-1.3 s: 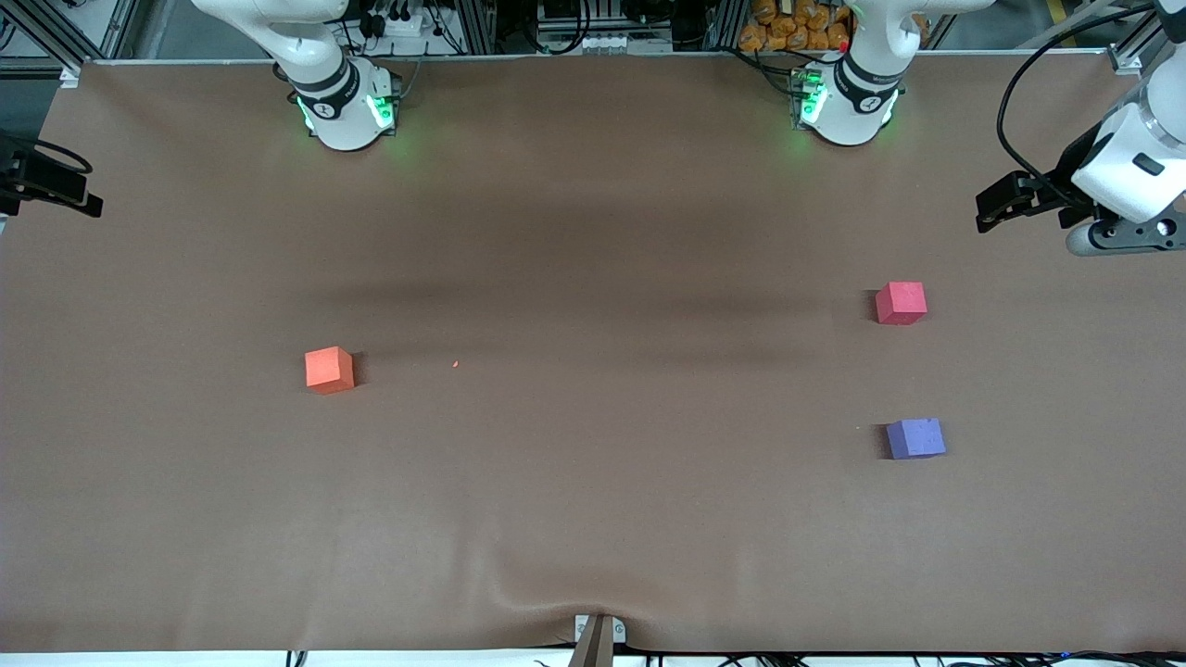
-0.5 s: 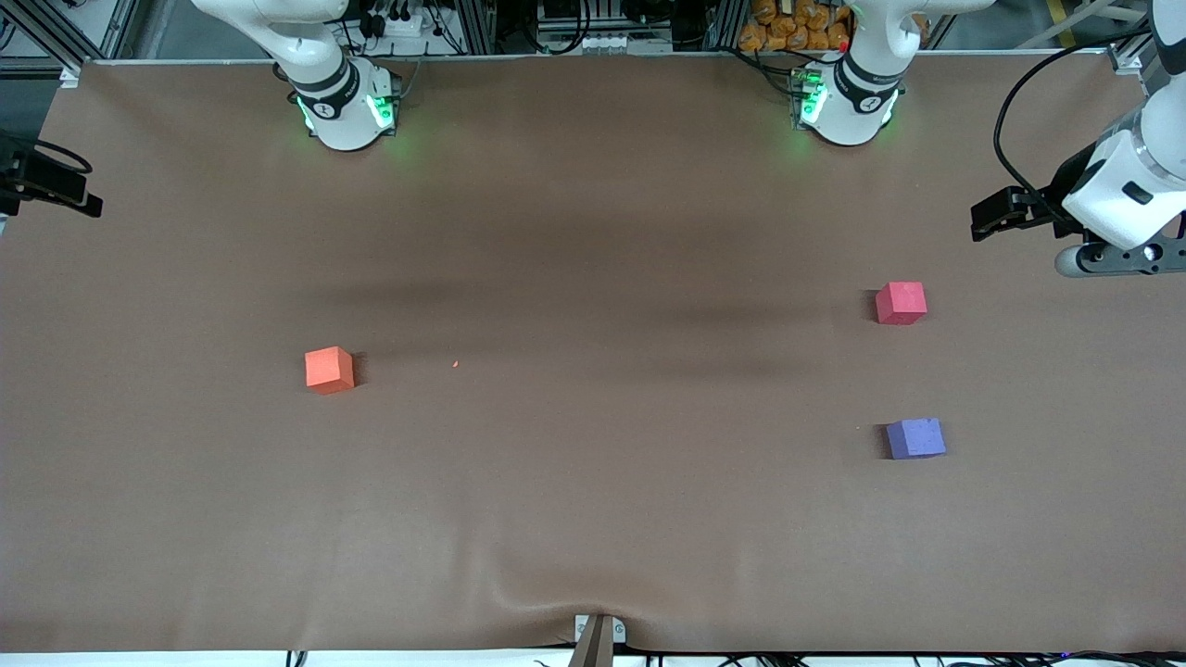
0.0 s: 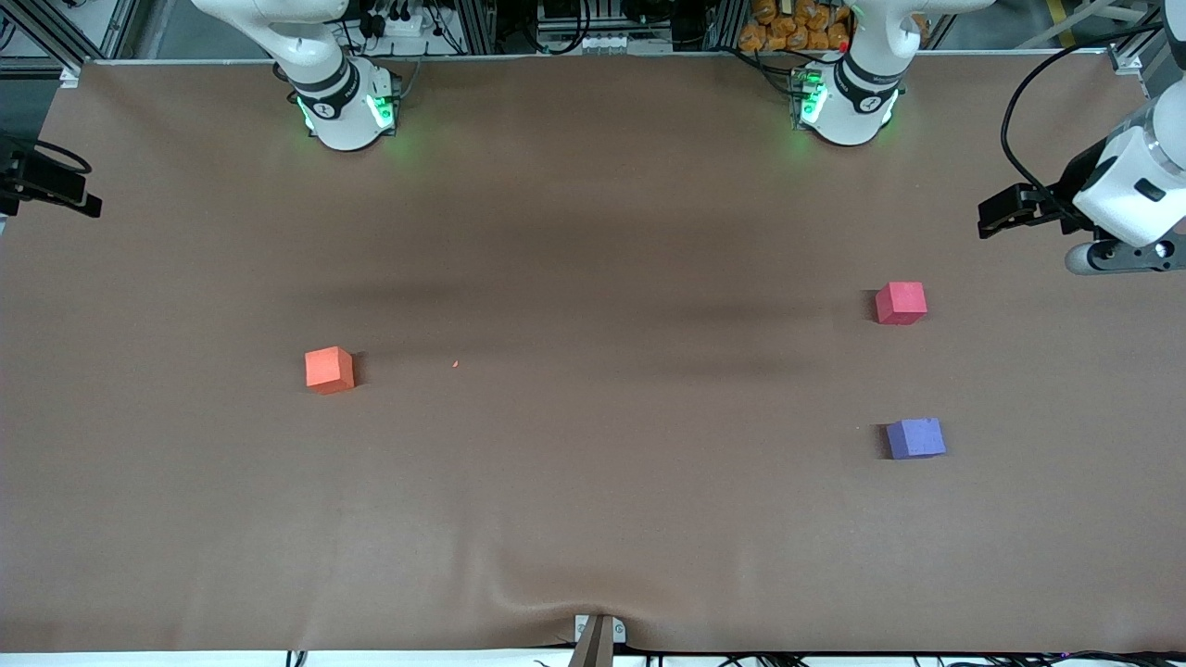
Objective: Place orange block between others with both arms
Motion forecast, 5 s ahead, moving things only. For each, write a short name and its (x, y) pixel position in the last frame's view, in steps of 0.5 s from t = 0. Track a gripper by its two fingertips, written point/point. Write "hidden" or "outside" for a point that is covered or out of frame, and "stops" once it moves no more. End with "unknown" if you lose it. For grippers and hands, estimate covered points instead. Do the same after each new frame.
orange block: (330, 369) (330, 369) (330, 369) (330, 369) (330, 369) (330, 369) (330, 369) (330, 369) (330, 369) (384, 362) (455, 353)
robot's right gripper: (20, 208)/(97, 209) (27, 208)/(104, 208) (96, 213)/(168, 208) (165, 261)/(230, 253) (221, 326)/(278, 320) (274, 357)/(325, 350) (292, 372)/(338, 360) (303, 383)/(348, 370) (312, 381)/(343, 372) (319, 399)/(346, 391) (428, 373)/(454, 368)

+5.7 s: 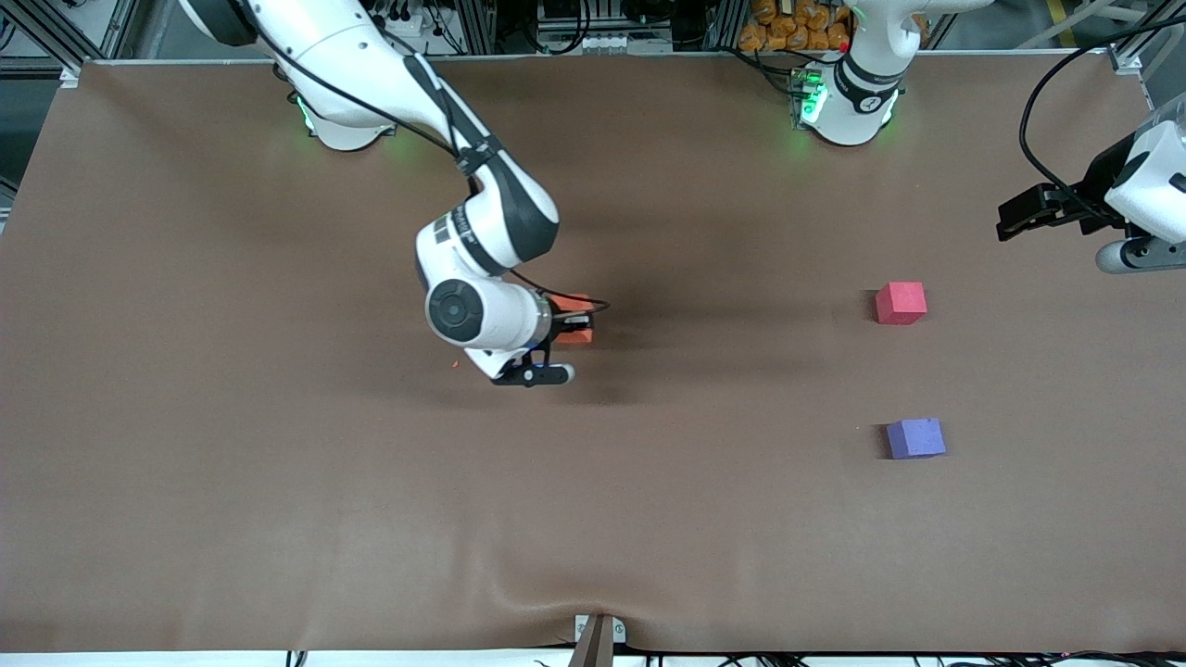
orange block: (571, 319) (617, 308) (628, 313) stops
robot's left gripper: (1003, 234)/(1078, 227) (1003, 234)/(1078, 227) (1002, 234)/(1078, 227) (1002, 234)/(1078, 227) (1001, 235)/(1076, 228) (991, 234)/(1065, 228) (983, 232)/(1057, 229) (848, 278)/(917, 272) (669, 317)/(727, 317) (597, 318)/(649, 325) (595, 314)/(646, 324)
robot's right gripper: (557, 326)/(584, 324) (602, 312)/(628, 314) (608, 312)/(642, 314) (596, 327)/(643, 330) (481, 313)/(538, 316) (243, 253)/(308, 251) (75, 235)/(153, 227) stops

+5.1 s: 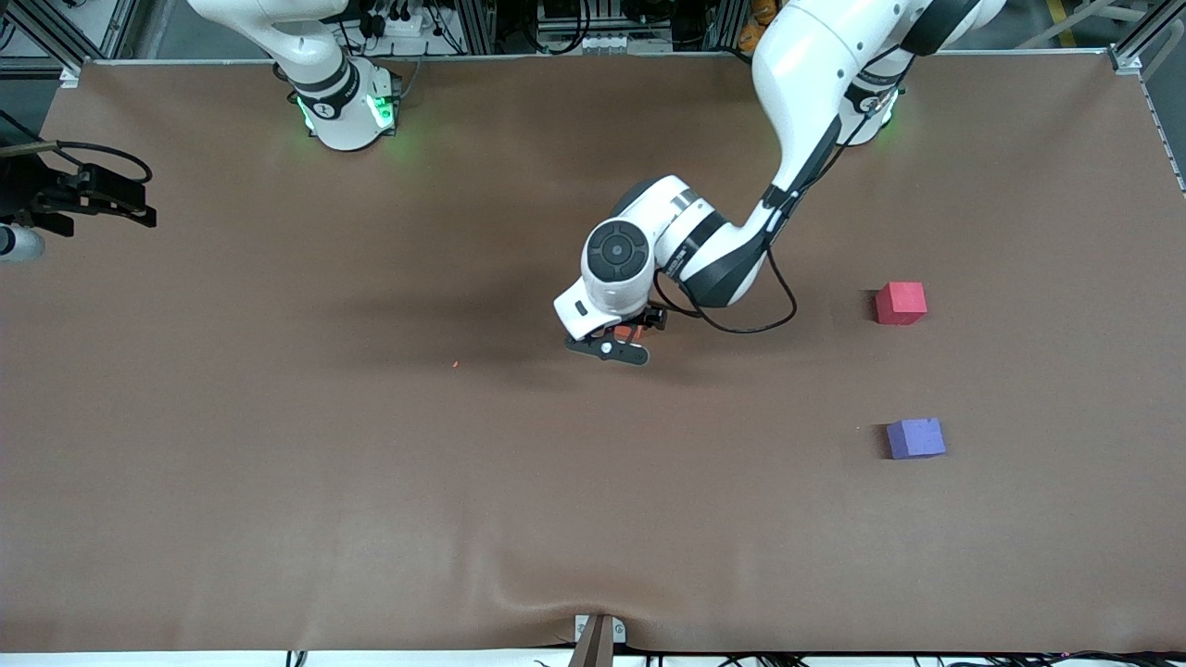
orange block: (628, 313) (628, 313) (630, 314) (633, 315) (698, 350) (819, 371) (863, 373) (915, 376) (910, 376) stops
robot's left gripper: (594, 312)/(643, 322) (602, 309)/(650, 318) (608, 306)/(654, 314) (611, 304)/(651, 309) (675, 340)/(705, 338) (775, 363)/(805, 357) (876, 374)/(907, 371) (904, 370)/(932, 369) (892, 372)/(920, 371) (892, 381)/(939, 380) (966, 387)/(1031, 384)
robot's right gripper: (75, 228)/(152, 219) (73, 228)/(150, 219) (74, 229)/(150, 223) (73, 229)/(149, 223) (70, 229)/(146, 222) (61, 225)/(137, 219) (44, 208)/(121, 204) stops

